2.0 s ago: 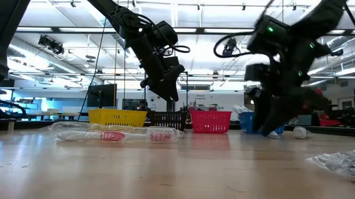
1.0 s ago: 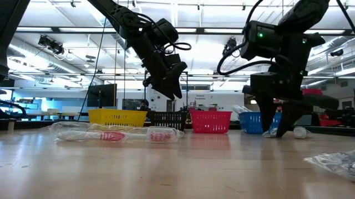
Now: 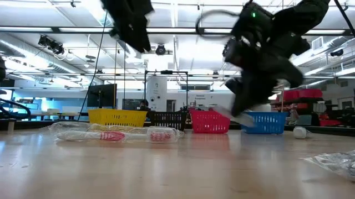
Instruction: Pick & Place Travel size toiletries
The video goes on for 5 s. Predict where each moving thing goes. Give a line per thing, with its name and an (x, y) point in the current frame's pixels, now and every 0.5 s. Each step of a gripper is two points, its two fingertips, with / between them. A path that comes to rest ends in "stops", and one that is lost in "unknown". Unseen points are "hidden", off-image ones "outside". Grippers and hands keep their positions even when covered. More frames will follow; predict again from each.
small wrapped toiletry tube: (234, 116) (215, 110) (203, 107) hidden hidden hidden hidden hidden hidden hidden hidden
wrapped red and white toothbrush: (116, 134) (116, 134) (116, 134) (116, 134) (116, 134) (116, 134) (117, 134) (132, 125) (167, 105) (202, 84) (237, 97)
robot's left gripper: (144, 55)/(150, 54) (125, 54)/(130, 54) (132, 56)/(137, 56) (134, 58)/(138, 59) (137, 61)/(140, 60) (136, 62)/(141, 59) (136, 60)/(141, 57) stops
robot's right gripper: (234, 115)/(231, 115) (195, 80)/(197, 81) (200, 105)/(204, 105) (211, 86)/(215, 86) (205, 71)/(205, 76) (167, 97)/(167, 102) (160, 130)/(162, 131) (167, 140)/(168, 139) (174, 135)/(174, 135) (221, 80)/(224, 80) (259, 96)/(265, 96)

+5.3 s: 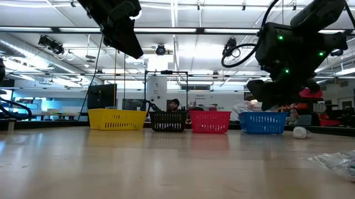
white capped tube: (301, 133) (301, 133) (301, 133) (301, 133) (301, 133) (300, 133) (302, 133) (276, 122) (222, 45) (206, 35) (196, 47)
robot's left gripper: (138, 58)/(142, 55) (138, 58)/(142, 55) (138, 58)/(142, 55) (138, 58)/(142, 55) (138, 58)/(142, 55) (138, 58)/(142, 55) (138, 58)/(142, 54) (138, 58)/(142, 54) (150, 47)/(154, 42) (160, 40)/(164, 31) (184, 63)/(191, 59)
robot's right gripper: (264, 108)/(271, 107) (260, 111)/(269, 109) (269, 100)/(271, 102) (301, 108)/(291, 107) (309, 124)/(297, 120) (308, 126)/(295, 122) (301, 139)/(289, 134) (283, 136)/(278, 134) (201, 22)/(201, 26) (206, 28)/(208, 32) (186, 41)/(190, 45)

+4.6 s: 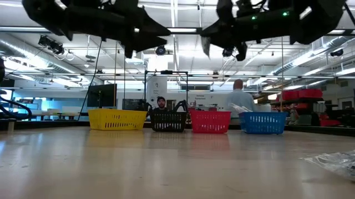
white capped tube: (206, 40) (192, 50) (186, 44) (184, 48) (183, 53) (178, 62) (169, 88) hidden hidden hidden hidden
robot's left gripper: (165, 41)/(169, 33) (184, 64)/(191, 60) (187, 59)/(194, 54) (187, 61)/(190, 59) (187, 63)/(188, 63) (181, 75)/(182, 75) (168, 102)/(168, 102) (160, 110)/(162, 109) stops
robot's right gripper: (201, 34)/(204, 39) (187, 43)/(191, 46) (181, 37)/(185, 41) (182, 36)/(185, 40) (181, 41)/(185, 45) (182, 65)/(187, 69) (193, 94)/(199, 97) (192, 91)/(195, 97) (238, 59)/(222, 72) outside/(332, 118) outside/(344, 163)

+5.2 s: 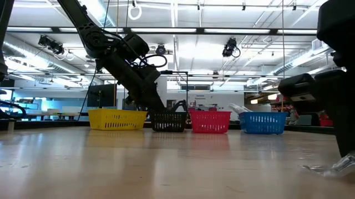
clear plastic toiletry packet: (343, 167) (272, 124) (214, 91) (203, 107) hidden hidden hidden hidden hidden hidden hidden
robot's left gripper: (159, 110)/(163, 108) (159, 110)/(163, 108) (159, 110)/(162, 108) (159, 110)/(162, 108) (159, 110)/(162, 108) (159, 110)/(162, 108) (159, 110)/(162, 108) (161, 110)/(164, 107) (184, 80)/(185, 75) stops
robot's right gripper: outside/(337, 166) (296, 132)/(282, 128) (217, 93)/(219, 89) (207, 110)/(210, 109) (203, 108)/(207, 105) (225, 70)/(224, 73) outside outside outside outside (257, 30)/(258, 28)

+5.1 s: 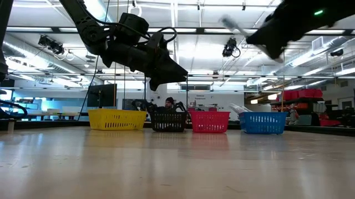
wrapped white toothbrush: (250, 38) (253, 88) (256, 99) (256, 103) (254, 111) stops
robot's left gripper: (186, 79)/(187, 74) (187, 78)/(188, 73) (187, 78)/(188, 73) (187, 78)/(188, 73) (187, 78)/(188, 73) (172, 63)/(172, 61) (126, 30)/(126, 30) (98, 33)/(98, 32) (95, 32)/(95, 32) (97, 37)/(97, 37) (97, 39)/(97, 38)
robot's right gripper: (248, 37)/(250, 36) (245, 84)/(247, 84) (252, 98)/(253, 97) (250, 101)/(255, 100) (245, 102)/(249, 100) (218, 73)/(219, 73) (255, 18)/(255, 19) (273, 37)/(273, 37) (284, 46)/(284, 46) (286, 56)/(286, 56) (283, 54)/(283, 54)

